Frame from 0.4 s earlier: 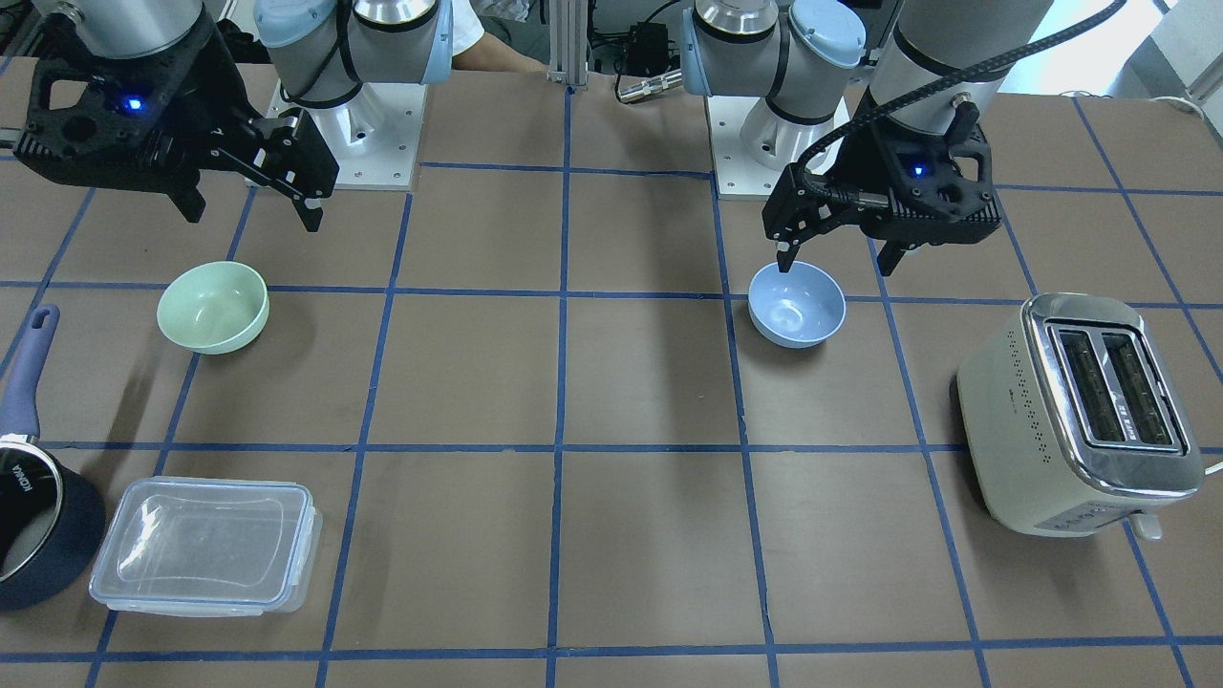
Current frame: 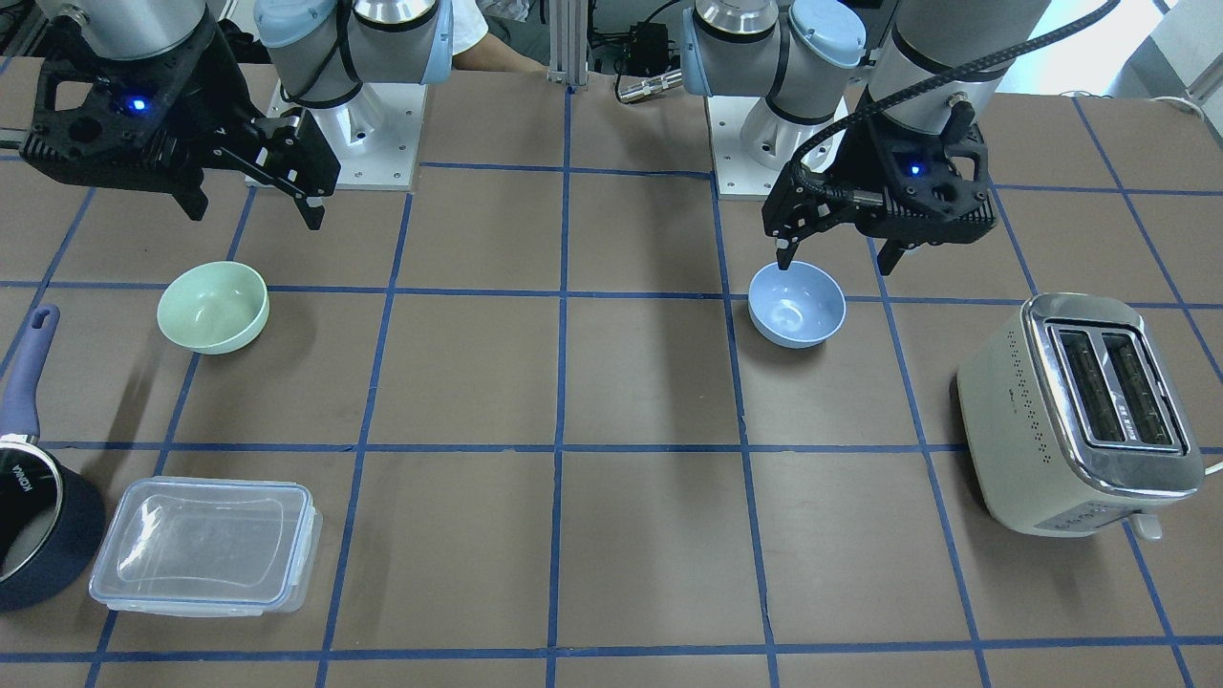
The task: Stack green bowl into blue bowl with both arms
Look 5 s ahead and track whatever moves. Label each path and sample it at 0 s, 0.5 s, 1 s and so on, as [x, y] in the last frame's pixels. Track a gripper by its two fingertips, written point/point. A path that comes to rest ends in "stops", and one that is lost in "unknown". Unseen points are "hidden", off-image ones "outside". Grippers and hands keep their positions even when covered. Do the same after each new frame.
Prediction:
blue bowl: [797, 304] [797, 304] [797, 304] [797, 305] [797, 318] [771, 337] [696, 366] [622, 395] [575, 417] [562, 430] [558, 434]
robot's left gripper: [877, 269]/[785, 265] [820, 302]/[744, 302] [784, 330]/[721, 331] [778, 318]/[719, 321] [763, 317]/[725, 319] [746, 331]/[743, 331] [651, 359]/[648, 360] [546, 405]/[542, 406] [528, 428]/[525, 429] [532, 438]/[512, 441] [626, 419]/[546, 427]
robot's right gripper: [314, 221]/[207, 212] [313, 221]/[207, 212] [312, 221]/[206, 212] [312, 217]/[206, 209] [313, 216]/[208, 207] [295, 219]/[187, 216] [242, 267]/[149, 263] [218, 313]/[139, 313] [192, 307]/[125, 304] [200, 307]/[168, 305] [171, 315]/[167, 315]

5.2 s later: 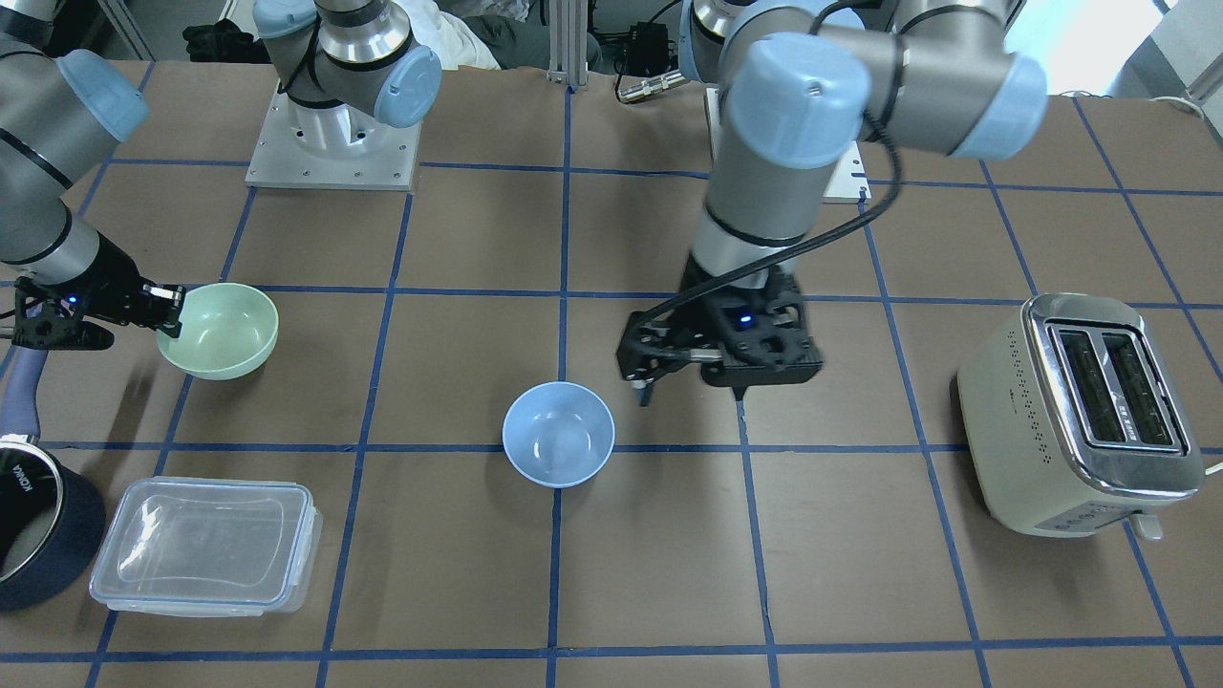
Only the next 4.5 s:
green bowl: [218, 331] [356, 353] [469, 374] [510, 393] [551, 412] [555, 420] stops
robot's left gripper: [727, 394]/[641, 400] [881, 271]/[791, 275] [901, 260]/[809, 265] [895, 260]/[801, 262] stops
robot's right gripper: [179, 331]/[175, 331] [295, 355]/[292, 356] [444, 372]/[440, 372] [500, 393]/[496, 393] [505, 403]/[501, 403] [516, 413]/[467, 409] [466, 340]/[380, 330] [435, 254]/[340, 250] [401, 238]/[308, 237] [380, 227]/[285, 226]

